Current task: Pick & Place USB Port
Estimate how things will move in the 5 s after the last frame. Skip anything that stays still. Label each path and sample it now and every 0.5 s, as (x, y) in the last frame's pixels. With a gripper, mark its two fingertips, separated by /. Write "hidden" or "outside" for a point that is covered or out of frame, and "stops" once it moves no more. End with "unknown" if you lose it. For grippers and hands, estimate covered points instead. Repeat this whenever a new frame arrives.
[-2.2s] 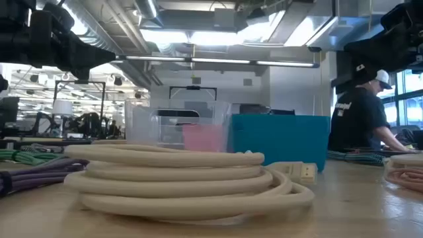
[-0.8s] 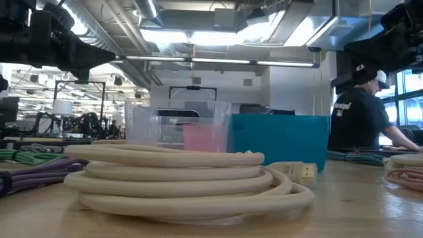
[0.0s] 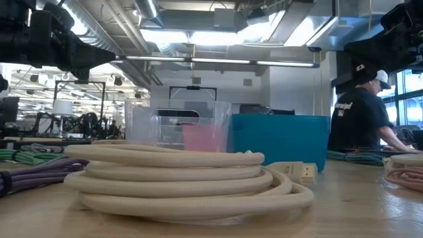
robot's left gripper: (116, 58)/(116, 58) (116, 58)/(116, 58) (116, 58)/(116, 58) (116, 54)/(116, 54) (112, 20)/(111, 20) (112, 22)/(112, 21) (113, 22)/(112, 22) (114, 29)/(114, 29) (115, 36)/(115, 36) (115, 38)/(115, 38) (116, 42)/(115, 42)
robot's right gripper: (346, 48)/(344, 49) (346, 48)/(344, 49) (346, 46)/(344, 47) outside outside outside (293, 43)/(293, 43) (302, 95)/(303, 95) (298, 130)/(299, 130) (293, 137)/(298, 137) (290, 149)/(295, 149)

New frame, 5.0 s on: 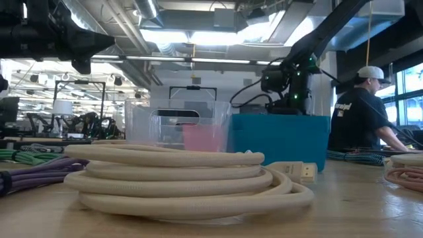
robot's left gripper: (116, 42)/(115, 42) (116, 45)/(116, 44) (116, 45)/(116, 45) (117, 46)/(117, 46) (117, 46)/(117, 46) (117, 47)/(117, 46) (117, 46)/(117, 46) (117, 46)/(117, 46) (117, 46)/(116, 46) (116, 61)/(115, 60) (108, 71)/(107, 71)
robot's right gripper: (290, 149)/(295, 149) (292, 154)/(294, 153) (282, 124)/(283, 124) (225, 60)/(226, 62) (221, 110)/(222, 111) (210, 121)/(212, 122) (212, 142)/(213, 142) (212, 148)/(215, 148) (215, 117)/(221, 117) (255, 77)/(255, 74) (317, 45)/(319, 49)

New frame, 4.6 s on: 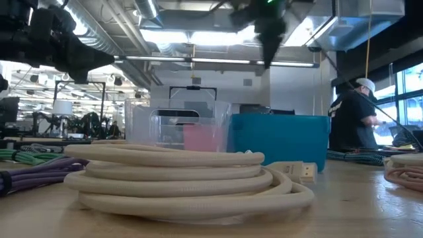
tan coiled cable: (114, 143) (114, 143) (114, 143) (114, 143) (114, 143) (111, 130) (146, 71) (194, 55) (216, 87) (215, 111) hidden
robot's left gripper: (115, 61)/(114, 61) (108, 78)/(108, 77) (123, 94)/(124, 95) (115, 136)/(114, 139) (115, 155)/(115, 157) (113, 137)/(113, 137) (154, 63)/(155, 63) (202, 37)/(202, 37) (217, 87)/(217, 87) (217, 122)/(217, 122) (214, 139)/(214, 139)
robot's right gripper: (268, 68)/(268, 66) (318, 43)/(320, 49) (313, 50)/(314, 55) (311, 50)/(312, 56) stops

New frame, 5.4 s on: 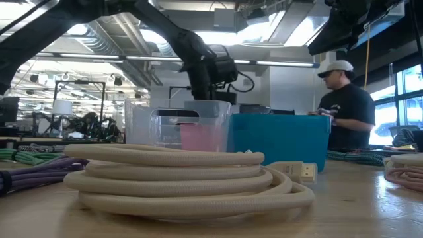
tan coiled cable: hidden hidden hidden hidden hidden hidden hidden (68, 35) (171, 29) (208, 69) (217, 106)
robot's left gripper: (217, 140)/(217, 141) (215, 98)/(214, 100) (141, 18)/(141, 3) (13, 49)/(14, 30) outside outside outside (93, 3)/(91, 0) (189, 15)/(190, 14) (203, 72)/(204, 72) (209, 110)/(210, 110)
robot's right gripper: (308, 50)/(310, 54) (310, 52)/(311, 56) (316, 59)/(317, 62) (319, 60)/(319, 64) (317, 59)/(319, 63) (317, 58)/(318, 63) (317, 58)/(318, 63) (314, 55)/(315, 60) (311, 50)/(312, 56) stops

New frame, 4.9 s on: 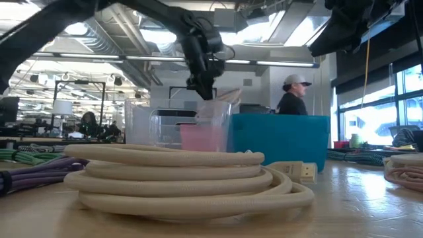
thick beige HDMI cable: (189, 182) (189, 182) (189, 182) (189, 182) (189, 182) (189, 182) (189, 182) (189, 182) (191, 182) (136, 149) (194, 15)
clear plastic bin: (178, 132) (178, 132) (178, 132) (178, 132) (178, 132) (178, 132) (178, 132) (178, 132) (178, 132) (158, 133) (154, 133)
robot's left gripper: (210, 104)/(211, 104) (209, 129)/(210, 129) (210, 135)/(212, 136) (217, 86)/(222, 81) (193, 15)/outside outside (179, 78)/(175, 48) (147, 156)/(133, 140) (122, 228)/(99, 233) (93, 127)/(91, 124) outside
robot's right gripper: (311, 50)/(312, 56) (309, 54)/(310, 60) (307, 61)/(308, 66) (311, 65)/(312, 69) (322, 72)/(321, 76) (321, 71)/(321, 75) (318, 65)/(317, 71) stops

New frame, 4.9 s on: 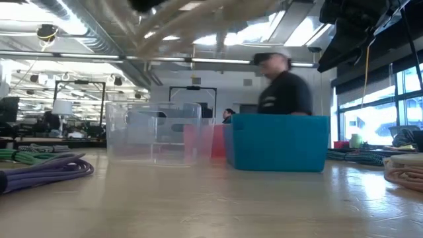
thick beige HDMI cable: (188, 17) (218, 9) (213, 77) (213, 103) hidden hidden hidden hidden hidden hidden hidden
robot's left gripper: outside (223, 7)/(223, 6) (212, 71)/(212, 71) (219, 110)/(219, 109) (224, 127)/(224, 126) (226, 126)/(227, 124) (221, 85)/(223, 80) (160, 16)/(163, 9) (82, 51)/(92, 51) (60, 108)/(74, 109) (48, 127)/(62, 130)
robot's right gripper: (319, 65)/(318, 71) (318, 64)/(317, 70) (316, 62)/(315, 68) (312, 58)/(311, 65) (312, 57)/(311, 65) (312, 58)/(311, 65) (316, 62)/(315, 68) (325, 70)/(324, 76) (322, 68)/(321, 74) (317, 64)/(316, 70) (318, 64)/(317, 70)

